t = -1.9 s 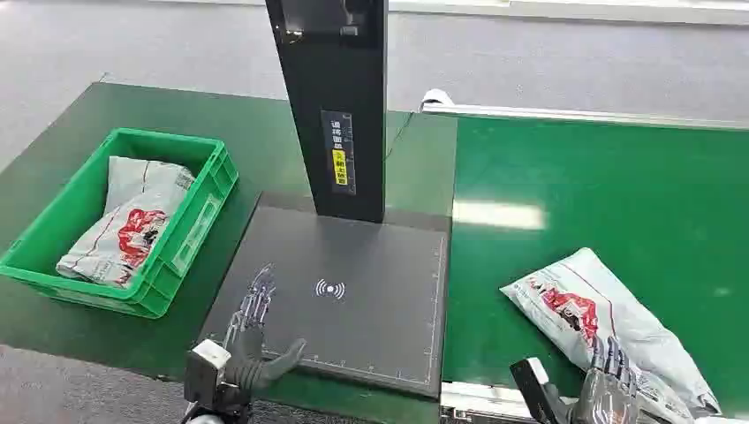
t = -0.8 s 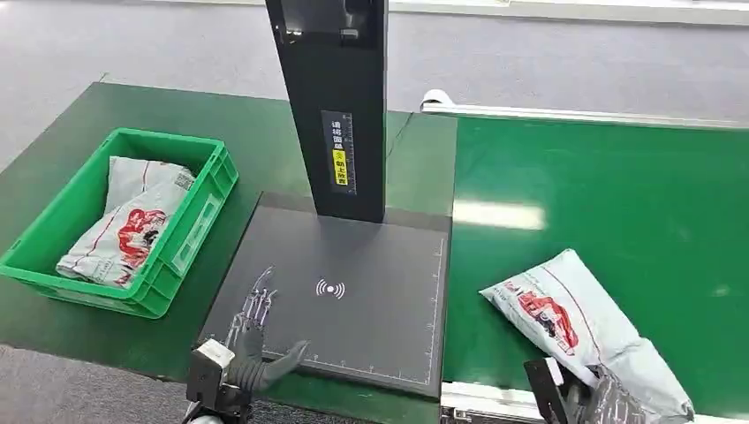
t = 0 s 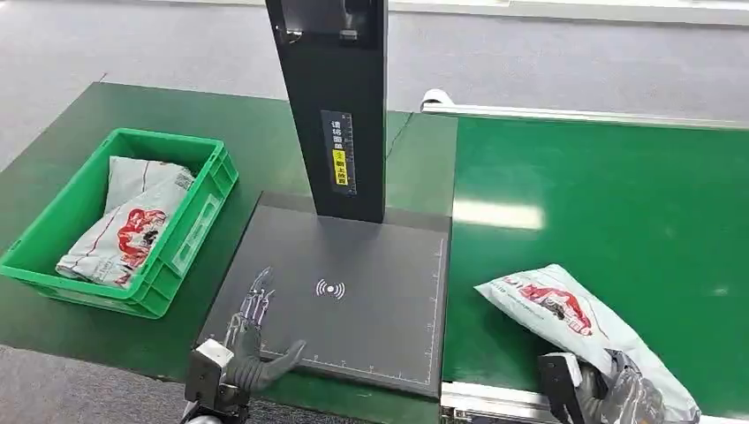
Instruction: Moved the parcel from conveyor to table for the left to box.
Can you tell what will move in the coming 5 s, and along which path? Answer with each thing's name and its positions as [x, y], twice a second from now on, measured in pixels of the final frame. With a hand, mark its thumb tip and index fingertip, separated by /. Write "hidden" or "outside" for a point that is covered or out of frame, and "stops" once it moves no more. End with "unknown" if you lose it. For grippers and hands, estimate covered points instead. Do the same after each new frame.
white parcel bag with red print: [589, 338] [564, 330] [528, 314] [492, 298] [456, 281] [432, 284] [408, 287] [388, 281] [371, 252] [370, 240] [357, 293]
left robot hand: [303, 342]/[270, 268] [309, 341]/[276, 264] [311, 339]/[277, 261] [312, 336]/[279, 259] [314, 334]/[280, 257] [320, 332]/[290, 254] [326, 330]/[300, 252] [331, 330]/[306, 251] [331, 329]/[308, 251] [336, 326]/[315, 245] [328, 329]/[307, 252]
right robot hand: [588, 370]/[609, 351] [556, 305]/[562, 279] [513, 291]/[516, 264] [471, 278]/[471, 250] [428, 265]/[426, 235] [397, 265]/[393, 242] [365, 265]/[360, 249] [352, 260]/[344, 242] [356, 238]/[349, 206] [350, 221]/[341, 191] [353, 287]/[344, 268]

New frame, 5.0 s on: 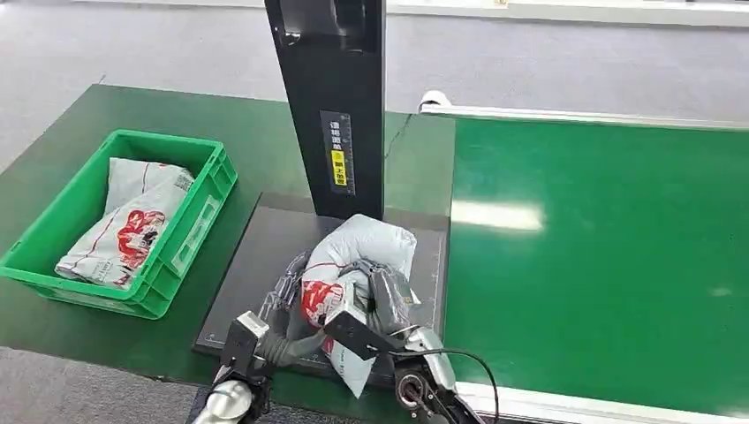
white parcel bag with red print: [357, 293] [351, 299] [348, 302] [348, 300] [348, 299] [348, 299] [348, 299] [348, 299] [348, 299] [355, 298] [372, 284]
left robot hand: [328, 329]/[307, 252] [324, 325]/[298, 250] [318, 324]/[288, 250] [308, 328]/[276, 255] [298, 332]/[263, 259] [286, 331]/[249, 256] [286, 331]/[248, 254] [310, 337]/[274, 259] [327, 341]/[294, 263] [342, 338]/[316, 259] [337, 316]/[335, 276]
right robot hand: [353, 287]/[344, 268] [356, 299]/[347, 272] [380, 306]/[378, 270] [439, 305]/[452, 260] [497, 304]/[525, 250] [524, 308]/[558, 253] [526, 313]/[559, 259] [524, 311]/[558, 257] [523, 310]/[556, 256] [521, 310]/[554, 254] [496, 307]/[555, 251]

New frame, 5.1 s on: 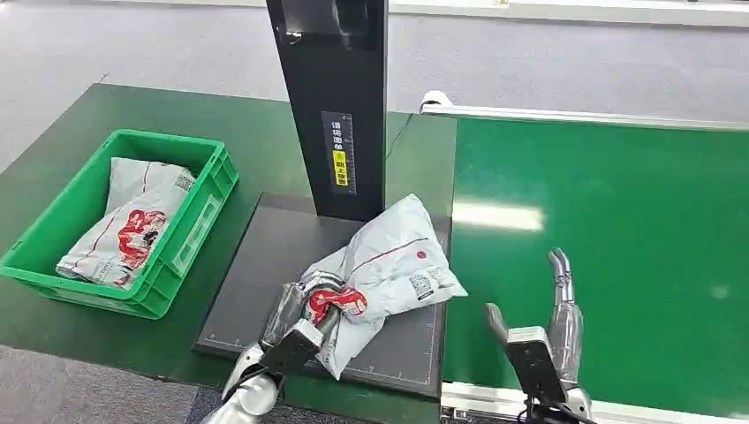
white parcel bag with red print: [376, 281] [371, 280] [348, 258] [268, 194] [176, 143] [120, 155] [98, 182] [101, 199] [100, 207] [97, 209] [94, 212]
left robot hand: [335, 310]/[338, 281] [326, 306]/[328, 281] [297, 281]/[295, 258] [211, 232]/[207, 205] [129, 179]/[119, 158] [80, 180]/[72, 164] [63, 202]/[47, 189] [66, 214]/[30, 208] [106, 234]/[61, 212] [170, 259]/[124, 207] [234, 284]/[188, 201]
right robot hand: [490, 306]/[556, 251] [487, 309]/[556, 253] [490, 309]/[559, 253] [497, 308]/[571, 253] [497, 313]/[570, 258] [493, 314]/[563, 256] [491, 312]/[561, 254] [487, 309]/[557, 250] [482, 308]/[551, 248] [477, 307]/[543, 246] [472, 306]/[534, 245]

